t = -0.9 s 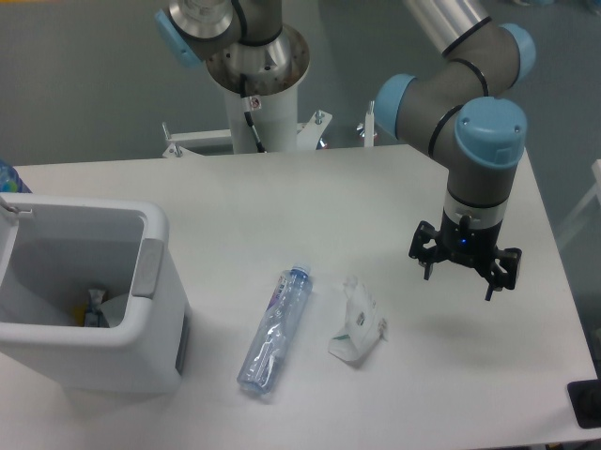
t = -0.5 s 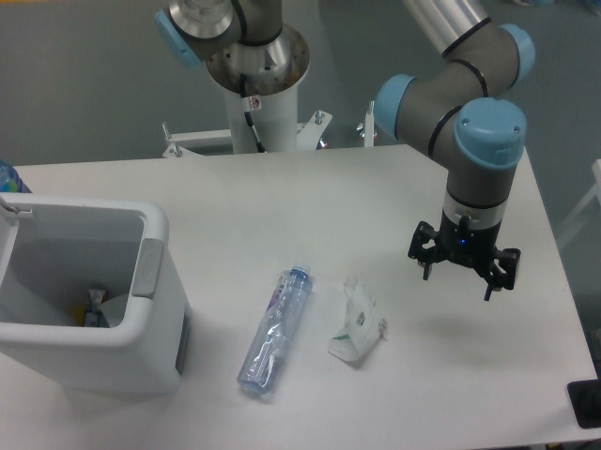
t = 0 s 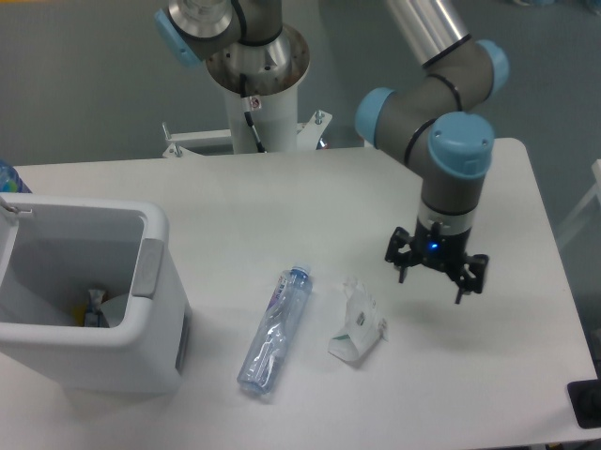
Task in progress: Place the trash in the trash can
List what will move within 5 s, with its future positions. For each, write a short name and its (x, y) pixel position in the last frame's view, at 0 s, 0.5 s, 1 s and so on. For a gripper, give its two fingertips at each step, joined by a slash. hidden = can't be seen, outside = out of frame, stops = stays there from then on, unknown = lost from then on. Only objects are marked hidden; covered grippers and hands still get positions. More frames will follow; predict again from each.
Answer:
white plastic wrapper: (358, 324) (358, 324) (354, 329) (348, 337) (330, 349) (203, 302) (66, 259) (68, 276) (88, 300) stops
black two-finger gripper: (401, 282)/(457, 303) (352, 286)/(403, 312) (342, 299)/(371, 316) (359, 317)/(366, 319) (344, 329)/(351, 331) (230, 268)/(238, 271) (85, 237)/(93, 240) (135, 262)/(175, 278) (211, 294)/(285, 323) (280, 366)/(348, 385) (269, 373)/(328, 390)

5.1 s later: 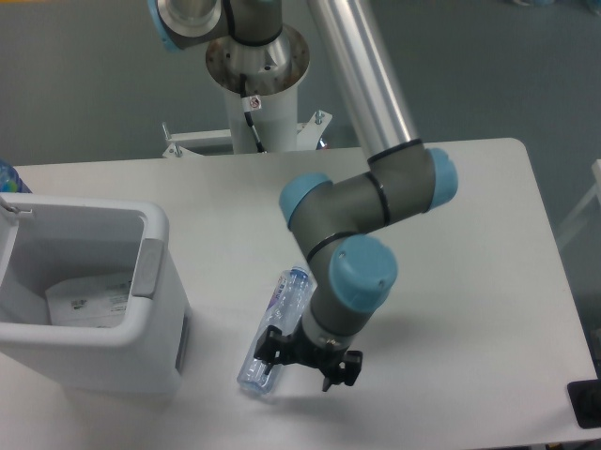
clear plastic bottle: (275, 331) (275, 331) (275, 332) (279, 334) (284, 335) (258, 319) (134, 254) (53, 257) (79, 282) (112, 302) (115, 306)
black two-finger gripper: (267, 373)/(325, 390) (239, 372)/(293, 388) (240, 376)/(273, 387) (249, 371)/(283, 381) (257, 364)/(301, 373) (231, 339)/(282, 353) (89, 260)/(142, 297) (22, 269)/(40, 303) (0, 258)/(26, 322) (138, 303)/(205, 357) (319, 322)/(396, 350)

